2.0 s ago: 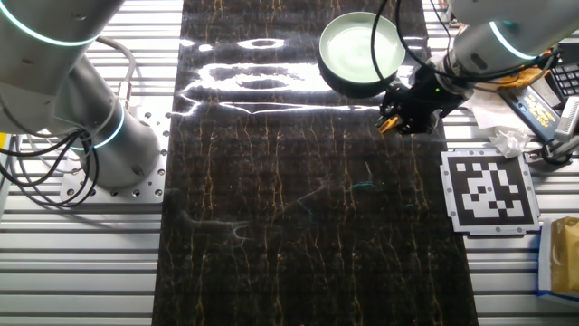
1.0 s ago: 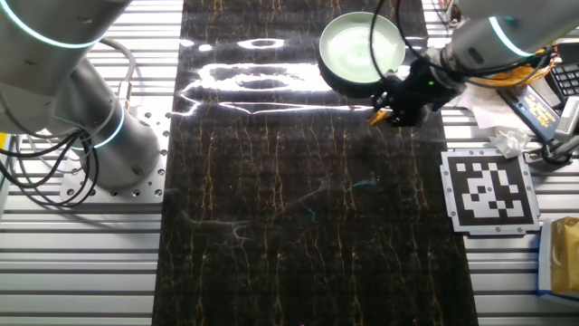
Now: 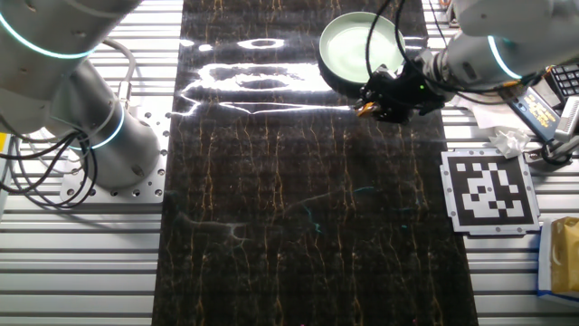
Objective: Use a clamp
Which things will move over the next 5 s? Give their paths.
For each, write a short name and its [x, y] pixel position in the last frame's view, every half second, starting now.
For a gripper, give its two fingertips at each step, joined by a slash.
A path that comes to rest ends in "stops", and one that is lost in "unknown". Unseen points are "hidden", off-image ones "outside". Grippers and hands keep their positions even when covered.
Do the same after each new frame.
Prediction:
small orange clamp: [365, 110] [368, 107] [368, 107] [368, 107] [366, 103] [363, 97] [360, 91] stops
gripper: [359, 113]/[362, 117] [359, 111]/[362, 116] [359, 112]/[363, 116] [361, 111]/[364, 116] [359, 112]/[362, 117] [360, 111]/[363, 116] [353, 95]/[356, 100] [349, 94]/[352, 99] [358, 89]/[360, 94] [355, 92]/[357, 97] [355, 93]/[357, 98]

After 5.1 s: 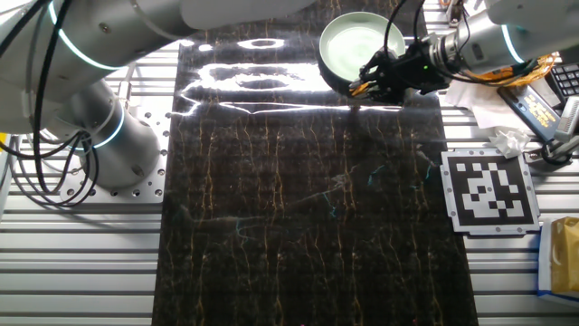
small orange clamp: [361, 89] [363, 89] [360, 89] [357, 88] [355, 87] [352, 86] [351, 87] [352, 85] [343, 87] [349, 84] [350, 81]
gripper: [354, 93]/[357, 98] [356, 92]/[359, 97] [353, 93]/[356, 98] [357, 92]/[359, 97] [352, 93]/[354, 98] [347, 88]/[349, 93] [345, 89]/[347, 95] [347, 87]/[349, 93] [340, 88]/[342, 94] [346, 86]/[348, 91] [346, 85]/[347, 91]

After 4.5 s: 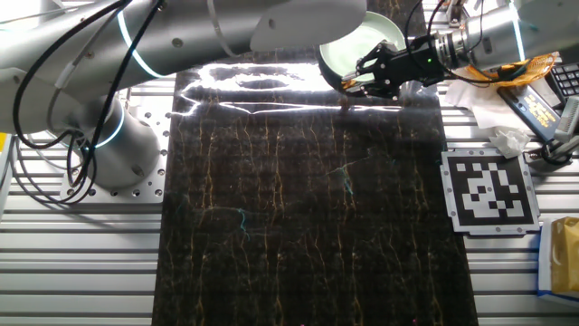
small orange clamp: [349, 84] [350, 81] [350, 78] [350, 76] [348, 73] [348, 71] [347, 69] [343, 68] [341, 73] stops
gripper: [346, 86]/[348, 91] [346, 85]/[347, 91] [346, 82]/[347, 88] [346, 75]/[346, 81] [343, 73]/[343, 79] [344, 74]/[345, 79] [343, 71]/[344, 77] [339, 74]/[341, 79] [335, 77]/[336, 82] stops

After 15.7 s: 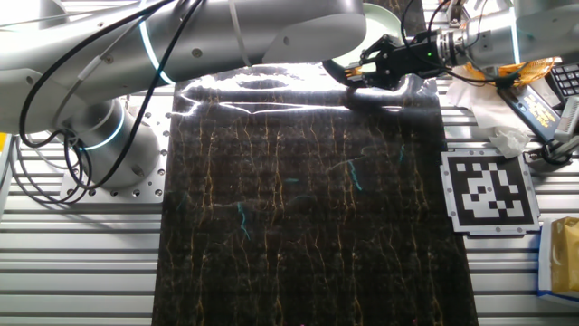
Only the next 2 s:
small orange clamp: [354, 72] [346, 70] stops
pale green plate: [364, 39] [360, 35] [357, 33] [356, 32] [348, 30]

